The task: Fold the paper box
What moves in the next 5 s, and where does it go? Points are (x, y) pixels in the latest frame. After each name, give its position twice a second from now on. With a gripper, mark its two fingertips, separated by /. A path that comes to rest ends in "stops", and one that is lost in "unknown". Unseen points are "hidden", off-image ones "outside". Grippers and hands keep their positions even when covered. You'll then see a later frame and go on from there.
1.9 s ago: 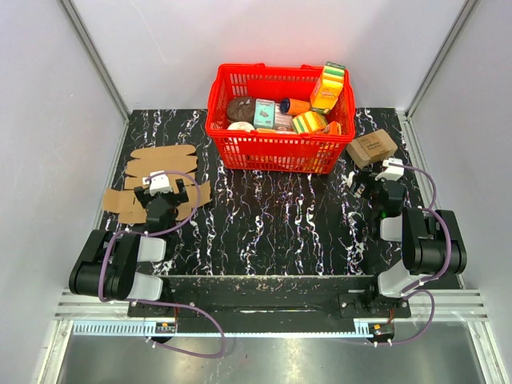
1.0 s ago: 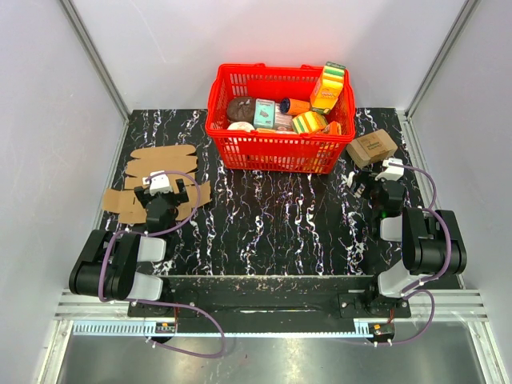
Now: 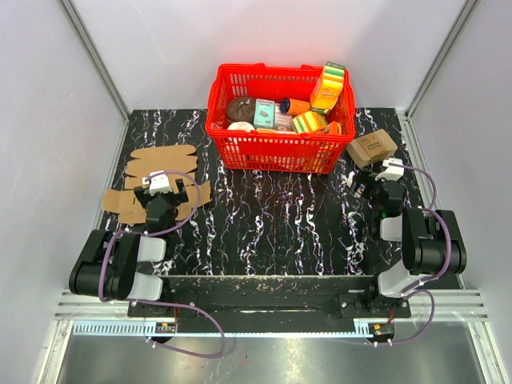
left gripper: (138, 189)/(180, 181) (138, 189)/(181, 181) (142, 197)/(185, 190) (138, 195)/(182, 179) (128, 181)/(174, 167) (144, 175)/(182, 164) (165, 174)/(192, 166) (186, 174)/(203, 168) (204, 175)/(212, 169) (207, 180)/(213, 174) (208, 187)/(211, 183)
right gripper: (355, 178)/(370, 171) (355, 178)/(370, 171) (356, 177)/(370, 170) (369, 161)/(385, 142) (374, 155)/(392, 138) (335, 151)/(359, 129) (330, 153)/(353, 131) (328, 156)/(352, 134) stops

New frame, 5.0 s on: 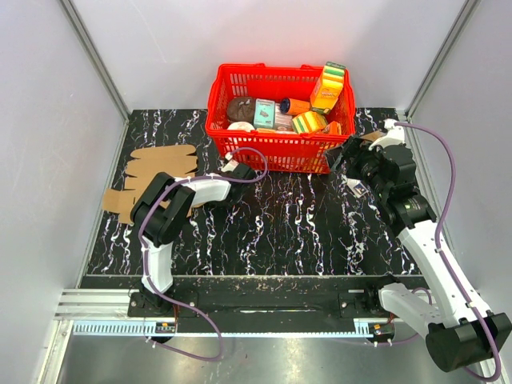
flat brown cardboard box blank: (158, 186) (161, 186) (178, 199) (206, 220) (250, 240) (269, 248) stops
left gripper: (208, 186)/(211, 183) (209, 190)/(211, 187) (222, 215)/(225, 212) (238, 251)/(241, 249) (252, 282)/(260, 281) (244, 280)/(266, 275) (229, 240)/(271, 257) (222, 247)/(251, 268) (217, 253)/(240, 274) (213, 255)/(242, 273) (210, 257)/(240, 273)
right gripper: (326, 159)/(350, 138) (326, 160)/(350, 138) (331, 160)/(354, 135) (336, 163)/(360, 134) (344, 167)/(366, 135) (345, 170)/(368, 135) (340, 168)/(363, 135) (335, 165)/(358, 137) (331, 163)/(355, 138) stops

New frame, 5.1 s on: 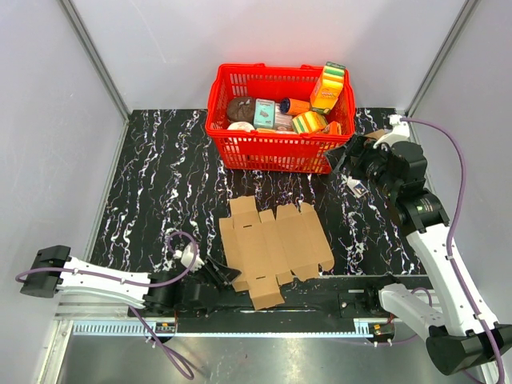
flat brown cardboard box blank: (272, 247) (273, 246) (275, 245) (278, 243) (281, 236) (272, 220) (265, 214) (266, 230) (265, 256) (263, 277) (261, 289)
left gripper: (210, 258)/(240, 273) (214, 260)/(236, 274) (221, 259)/(236, 268) (232, 257)/(239, 261) (237, 243)/(240, 246) (237, 227)/(240, 230) (236, 216)/(239, 219) (241, 222)/(244, 225) (244, 232)/(248, 236) (246, 239)/(250, 242) (248, 243)/(251, 246)
right gripper: (327, 162)/(352, 137) (325, 162)/(351, 138) (324, 164)/(351, 139) (323, 165)/(351, 142) (323, 166)/(350, 144) (322, 167)/(348, 146) (313, 171)/(335, 151) (337, 176)/(337, 150) (353, 175)/(349, 144) (354, 172)/(353, 142) (353, 169)/(353, 141)

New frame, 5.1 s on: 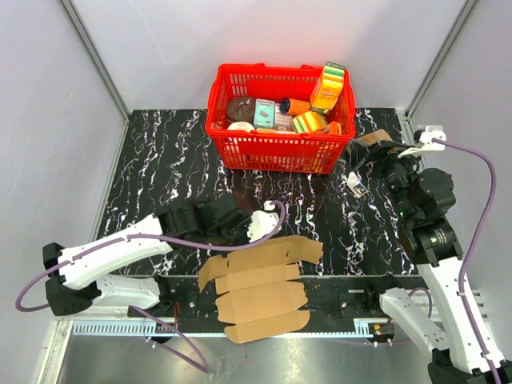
flat brown cardboard box blank: (261, 287) (261, 272) (261, 252) (262, 251) (263, 251) (263, 250) (263, 250) (263, 250) (262, 251) stops
left gripper: (248, 242)/(251, 246) (246, 229)/(250, 233) (245, 218)/(248, 221) (246, 217)/(249, 220) (246, 216)/(249, 220) (246, 216)/(250, 219) (246, 216)/(250, 219) (245, 214)/(249, 219) (242, 211)/(247, 221) (240, 209)/(243, 222) (232, 207)/(238, 218)
right gripper: (353, 169)/(352, 142) (325, 185)/(320, 159) (296, 196)/(307, 172) (293, 212)/(295, 186) (287, 219)/(288, 198) (289, 218)/(288, 204) (290, 216)/(289, 207) (290, 215)/(289, 208) (288, 214)/(287, 209) (286, 215)/(286, 211) (282, 215)/(282, 211)

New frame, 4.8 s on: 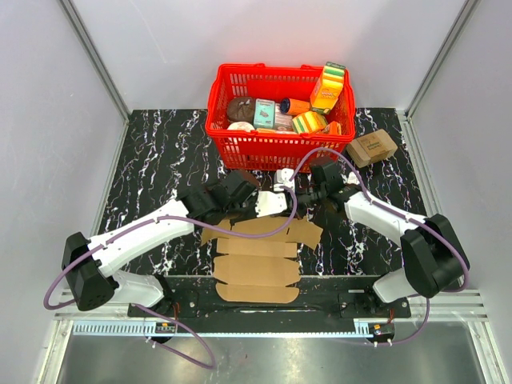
flat brown cardboard box blank: (259, 254) (260, 250) (262, 242) (264, 232) (266, 236) (263, 234) (262, 231) stops
left gripper: (239, 209)/(242, 222) (222, 204)/(230, 213) (212, 197)/(220, 211) (217, 193)/(216, 222) (224, 194)/(225, 223) (227, 192)/(229, 221) (218, 186)/(220, 214) (220, 189)/(221, 212) (223, 195)/(225, 208) (229, 199)/(229, 205) (232, 200)/(232, 205)
right gripper: (285, 216)/(285, 212) (278, 214)/(279, 210) (275, 209)/(277, 206) (281, 204)/(284, 200) (286, 208)/(288, 205) (285, 209)/(287, 206) stops

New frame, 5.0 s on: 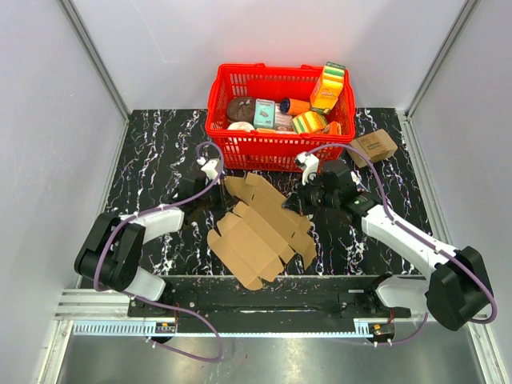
flat brown cardboard box blank: (262, 229) (261, 230) (261, 230) (260, 230) (260, 230) (263, 231) (265, 237) (264, 241) (264, 242) stops
left gripper: (232, 200)/(232, 205) (238, 204)/(238, 208) (246, 207)/(244, 210) (250, 214)/(248, 217) (251, 216)/(250, 220) (239, 200)/(237, 204) (231, 185)/(230, 190) (235, 182)/(233, 186) (232, 191)/(230, 196) (231, 205)/(229, 209) (252, 203)/(250, 207)

